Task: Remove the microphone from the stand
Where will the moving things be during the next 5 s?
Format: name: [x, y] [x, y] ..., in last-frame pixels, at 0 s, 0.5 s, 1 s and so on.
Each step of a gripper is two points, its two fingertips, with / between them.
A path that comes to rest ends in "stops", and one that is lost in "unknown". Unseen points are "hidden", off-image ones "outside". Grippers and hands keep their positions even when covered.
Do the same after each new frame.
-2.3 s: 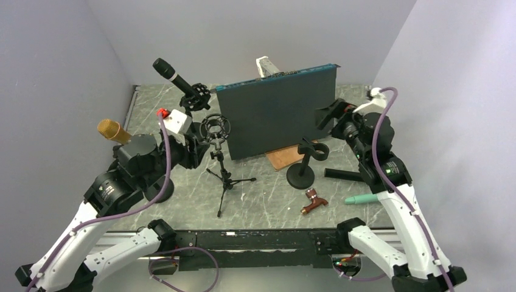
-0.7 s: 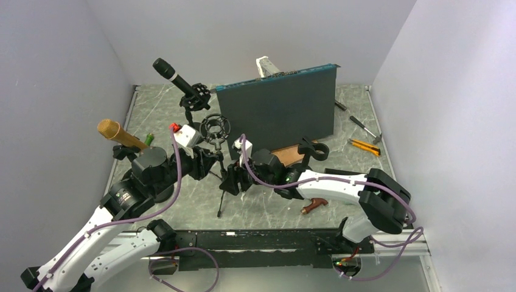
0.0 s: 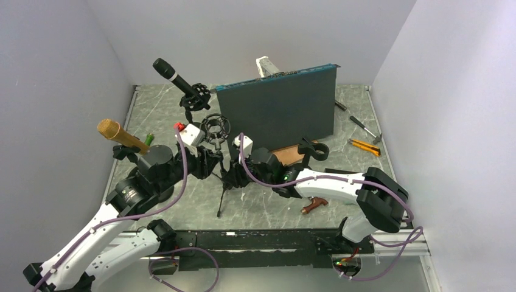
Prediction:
black tripod stand with shock mount: [223, 164] [219, 165] [219, 165] [217, 166] [217, 165] [217, 165] [217, 165] [217, 165] [222, 165] [238, 166] [255, 171]
robot's left gripper: [212, 151]/[220, 157] [219, 156]/[219, 156] [217, 159]/[218, 160] [218, 158]/[219, 159] [208, 157]/[220, 163] [200, 152]/[212, 159] [199, 155]/[211, 162] [183, 155]/[204, 167] [169, 158]/[193, 171] [160, 159]/[184, 170] [164, 157]/[188, 168]
robot's right gripper: [223, 178]/[226, 175] [223, 176]/[227, 173] [223, 177]/[227, 173] [213, 196]/[230, 177] [225, 190]/[243, 175] [226, 177]/[237, 172] [222, 178]/[231, 174] [225, 176]/[227, 174] [230, 176]/[232, 173] [250, 175]/[253, 172] [256, 186]/[274, 172]

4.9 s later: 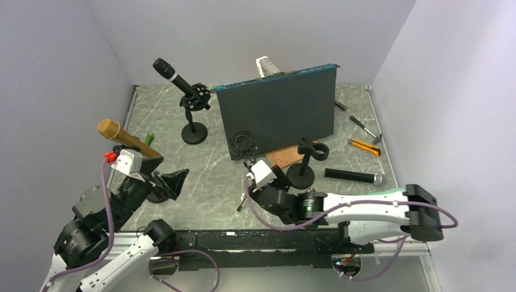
gold microphone: [130, 141] [130, 141] [130, 141] [130, 141] [137, 140] [157, 140] [186, 147] [202, 155] [204, 164] [208, 171] [207, 171]
black round-base stand with clip: [145, 173] [145, 173] [145, 173] [145, 173] [148, 172] [160, 170] [197, 176] [211, 184] [213, 189] [214, 193] [214, 193]
robot's left gripper: [163, 157]/[187, 168] [152, 150]/[180, 160] [107, 148]/[138, 147] [115, 137]/[149, 131] [128, 132]/[132, 130] [153, 135]/[163, 135] [188, 140]/[194, 142] [197, 144]/[206, 148] [197, 150]/[207, 157] [193, 150]/[210, 163] [164, 151]/[187, 166]
robot's right gripper: [257, 186]/[273, 173] [243, 187]/[263, 169] [214, 191]/[231, 170] [221, 194]/[238, 173] [224, 193]/[241, 173] [226, 192]/[243, 171] [226, 192]/[243, 172] [223, 192]/[241, 172] [207, 181]/[231, 162] [203, 179]/[229, 163] [197, 168]/[218, 156]

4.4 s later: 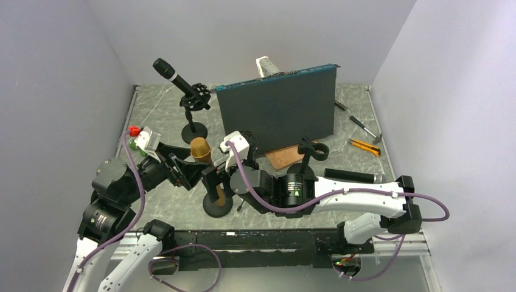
gold microphone: [208, 171] [207, 171] [207, 172] [212, 173] [216, 174] [218, 175] [217, 171] [227, 157] [239, 155] [239, 162] [240, 164]
black round-base stand with clip: [214, 193] [214, 193] [214, 193] [213, 197] [213, 201] [214, 202] [213, 200] [205, 190] [197, 175] [197, 175] [203, 173]
robot's left gripper: [193, 150]/[210, 162] [170, 150]/[192, 165] [150, 165]/[177, 174] [176, 172]/[195, 196] [187, 171]/[202, 199] [200, 169]/[208, 188] [204, 176]/[207, 185] [186, 168]/[193, 175] [181, 152]/[190, 157] [179, 156]/[187, 159] [189, 160]/[197, 160]
robot's right gripper: [203, 179]/[229, 163] [199, 169]/[221, 157] [193, 161]/[207, 154] [198, 174]/[203, 161] [202, 183]/[202, 170] [203, 184]/[202, 171] [202, 180]/[201, 167] [210, 157]/[214, 144] [223, 155]/[229, 142] [223, 161]/[228, 149] [223, 163]/[228, 151]

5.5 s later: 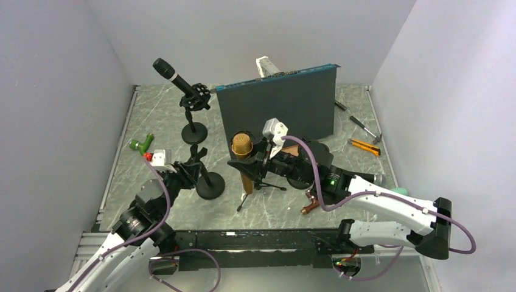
gold microphone: [244, 163] [265, 157] [304, 156] [333, 160] [349, 177] [348, 188] [344, 185] [341, 178] stops
black round-base stand with clip: [206, 173] [205, 181] stops
black microphone with silver head: [355, 176] [355, 176] hidden [355, 176] [355, 176] [355, 176] [353, 169] [351, 159] stops
robot's left gripper: [192, 164]/[200, 164] [186, 167]/[199, 166] [184, 166]/[207, 167] [162, 138]/[190, 147] [174, 122]/[201, 137] [155, 130]/[182, 139] [153, 130]/[183, 139] [157, 127]/[188, 135] [162, 94]/[191, 95] [163, 85]/[184, 75] [180, 80]/[183, 78]
robot's right gripper: [228, 160]/[233, 149] [247, 149]/[254, 139] [289, 144]/[299, 138] [332, 145]/[345, 147] [361, 160]/[370, 166] [363, 183]/[367, 192] [364, 176]/[368, 193] [352, 160]/[366, 180] [334, 155]/[351, 167] [329, 153]/[347, 163] [326, 153]/[345, 163]

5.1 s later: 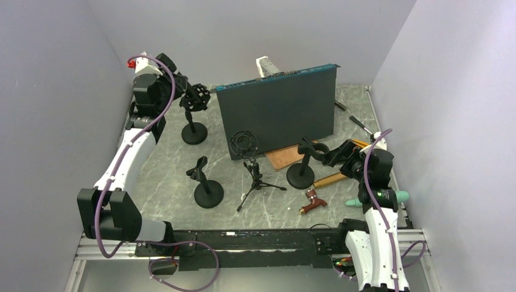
black microphone with white band: [180, 79] [169, 52] [149, 116] [165, 172] [172, 180] [176, 183] [175, 183] [172, 185] [168, 187] stops
robot's left gripper: [179, 80]/[184, 77] [166, 51]/[173, 49] [139, 113]/[147, 110] [158, 166]/[166, 163] [164, 173]/[171, 170] [158, 173]/[178, 164] [153, 132]/[174, 125] [169, 98]/[175, 93] [177, 103]/[180, 99] stops

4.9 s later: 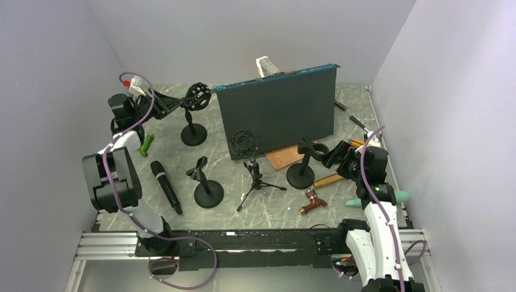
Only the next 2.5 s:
robot's left gripper: [179, 105]/[183, 101] [176, 111]/[182, 107] [171, 114]/[181, 109] [157, 101]/[172, 96] [172, 100]/[193, 111] [150, 129]/[178, 152]
robot's right gripper: [322, 156]/[341, 166] [323, 156]/[341, 165] [323, 156]/[342, 165] [318, 137]/[338, 145] [296, 121]/[321, 123] [298, 123]/[322, 117]

